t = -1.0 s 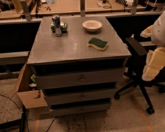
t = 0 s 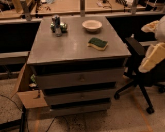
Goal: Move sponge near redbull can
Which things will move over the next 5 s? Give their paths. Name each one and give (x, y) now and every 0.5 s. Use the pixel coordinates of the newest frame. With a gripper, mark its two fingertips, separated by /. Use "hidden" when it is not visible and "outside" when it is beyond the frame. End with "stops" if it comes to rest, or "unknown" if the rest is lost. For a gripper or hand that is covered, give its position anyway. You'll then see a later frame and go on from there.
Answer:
green and yellow sponge: (98, 44) (98, 44) (98, 44) (98, 44) (98, 44) (98, 44) (98, 44) (98, 44) (97, 44) (88, 41) (79, 39)
robot gripper: (141, 70)/(142, 29) (123, 58)/(131, 26) (106, 53)/(120, 30) (101, 56)/(115, 36) (96, 58)/(112, 39) (93, 52)/(110, 37) (91, 48)/(109, 35) (90, 49)/(107, 37) (90, 49)/(104, 39) (83, 44)/(92, 36) (75, 41)/(83, 34)

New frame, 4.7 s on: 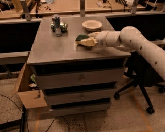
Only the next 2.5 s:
green and yellow sponge: (85, 40) (76, 38) (67, 37) (62, 36) (61, 37) (61, 38)
robot gripper: (81, 42)/(88, 35) (72, 40)/(80, 33) (64, 38)/(71, 32) (58, 38)/(67, 30) (59, 39)/(71, 28) (59, 41)/(75, 27)

